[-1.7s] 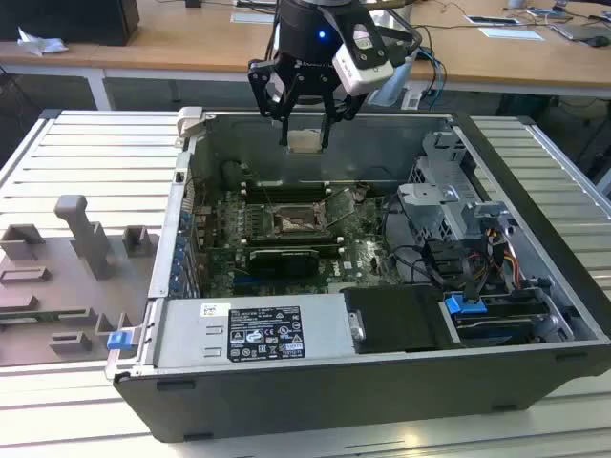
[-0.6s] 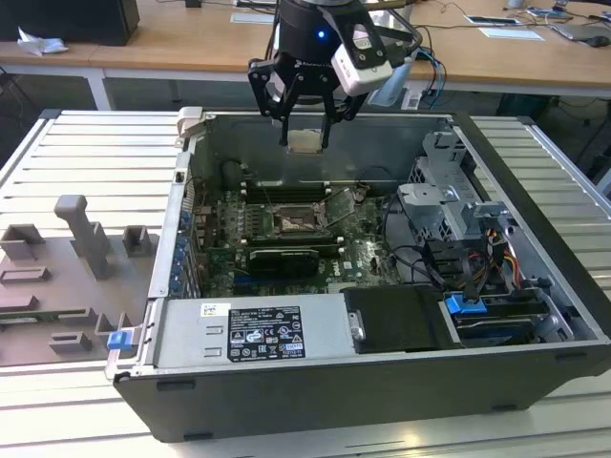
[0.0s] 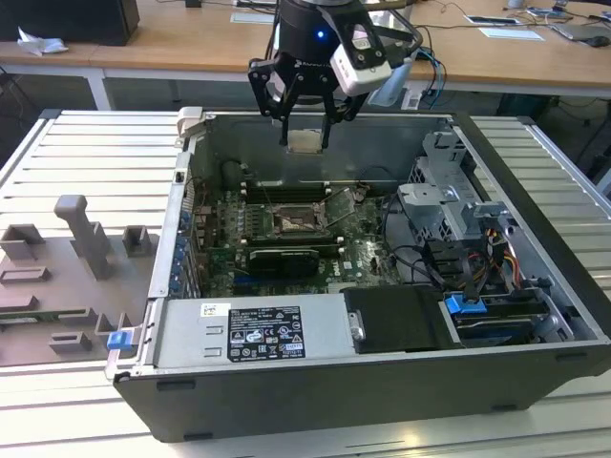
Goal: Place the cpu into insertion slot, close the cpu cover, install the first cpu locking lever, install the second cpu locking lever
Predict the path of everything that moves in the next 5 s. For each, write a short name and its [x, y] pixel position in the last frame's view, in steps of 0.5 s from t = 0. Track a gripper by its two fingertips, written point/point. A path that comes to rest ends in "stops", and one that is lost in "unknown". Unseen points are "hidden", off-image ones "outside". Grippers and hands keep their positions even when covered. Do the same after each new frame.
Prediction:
square silver CPU chip: [305, 141] [305, 142] [305, 143] [305, 144] [305, 147] [305, 150] [306, 150] stops
gripper: [321, 147]/[287, 145] [322, 148]/[288, 145] [323, 150]/[289, 145] [323, 151]/[289, 145] [322, 154]/[289, 148] [323, 157]/[290, 150] [324, 158]/[291, 150] [324, 160]/[292, 151] stops

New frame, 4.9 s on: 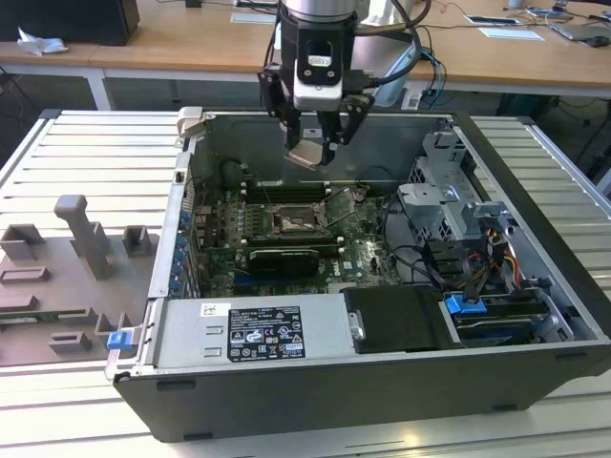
square silver CPU chip: [306, 155] [306, 156] [306, 157] [306, 158] [306, 158] [306, 160] [306, 164] [306, 168] [306, 171] [306, 174] [306, 177]
gripper: [325, 164]/[296, 152] [325, 166]/[296, 153] [325, 167]/[297, 153] [324, 169]/[298, 154] [324, 170]/[299, 155] [324, 173]/[300, 157] [323, 177]/[300, 161] [322, 182]/[302, 164] [320, 187]/[304, 168] [319, 190]/[305, 170] [318, 192]/[305, 172]

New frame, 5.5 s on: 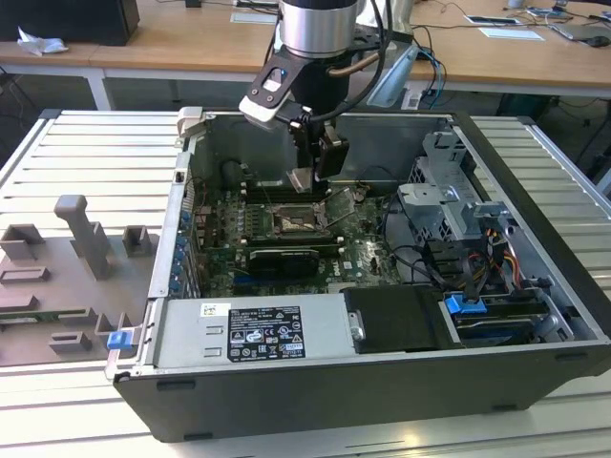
square silver CPU chip: [305, 179] [305, 182] [305, 185] [305, 186] [305, 186] [305, 187] [305, 188] [305, 189] [305, 190] [304, 193] [304, 195]
gripper: [318, 193]/[305, 173] [317, 196]/[305, 176] [317, 198]/[305, 178] [317, 199]/[305, 179] [316, 200]/[306, 180] [315, 201]/[306, 181] [315, 202]/[307, 181] [314, 204]/[307, 183] [314, 205]/[307, 184] stops

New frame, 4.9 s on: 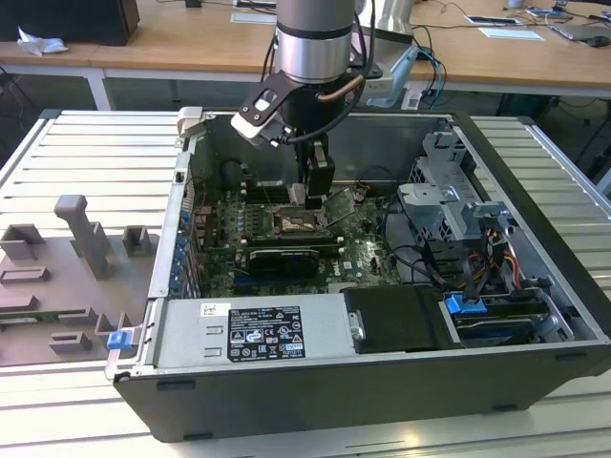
square silver CPU chip: [304, 195] [304, 195] [303, 196] [303, 198] [303, 198] [301, 200] [300, 203] [300, 206] [298, 208] [297, 211] [297, 214]
gripper: [312, 210]/[306, 188] [312, 210]/[306, 189] [312, 212]/[306, 191] [312, 212]/[306, 192] [311, 213]/[305, 192] [310, 215]/[304, 194] [308, 216]/[303, 196] [307, 219]/[303, 199] [305, 220]/[301, 200] [302, 223]/[298, 203] [300, 225]/[297, 206]

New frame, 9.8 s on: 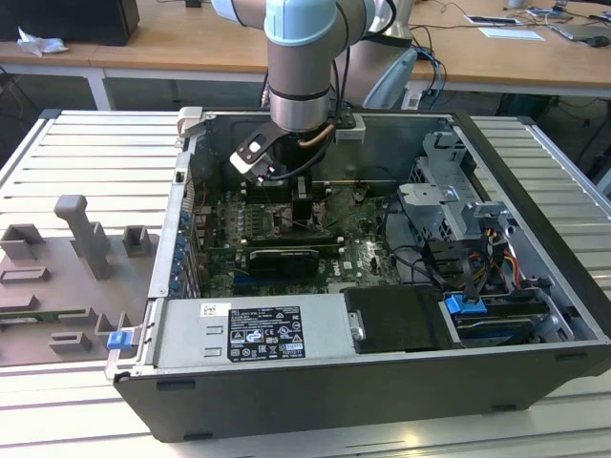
gripper: [300, 230]/[298, 211] [300, 230]/[298, 211] [300, 231]/[298, 209] [300, 227]/[298, 206] [299, 221]/[298, 210] [299, 214]/[299, 213] [299, 213]/[299, 212] [299, 212]/[299, 212] [302, 211]/[302, 211] [303, 206]/[303, 205] [304, 199]/[303, 199]

